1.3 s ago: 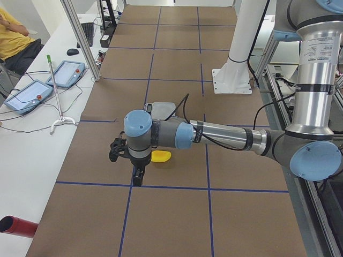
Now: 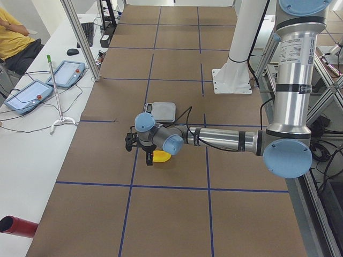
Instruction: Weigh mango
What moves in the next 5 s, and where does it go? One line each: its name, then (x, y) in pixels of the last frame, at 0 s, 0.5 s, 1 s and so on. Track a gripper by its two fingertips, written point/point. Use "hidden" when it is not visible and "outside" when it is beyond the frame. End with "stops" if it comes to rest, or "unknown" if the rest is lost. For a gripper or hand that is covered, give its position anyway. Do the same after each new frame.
yellow mango: (160, 156) (160, 156) (160, 152) (160, 135) (160, 118) (160, 108) stops
black robot gripper: (150, 165)/(150, 156) (153, 164)/(154, 155) (156, 158)/(156, 150) (157, 141)/(157, 133) (158, 123)/(158, 116) (158, 114)/(159, 107) (150, 120)/(151, 112) (136, 131)/(138, 123) (131, 164)/(133, 155) (134, 179)/(136, 170) (140, 184)/(141, 175)

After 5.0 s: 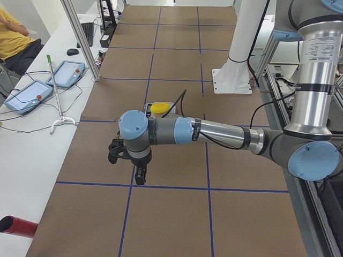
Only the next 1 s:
black robot gripper: (140, 184)/(141, 175) (146, 191)/(147, 181) (145, 196)/(146, 186)

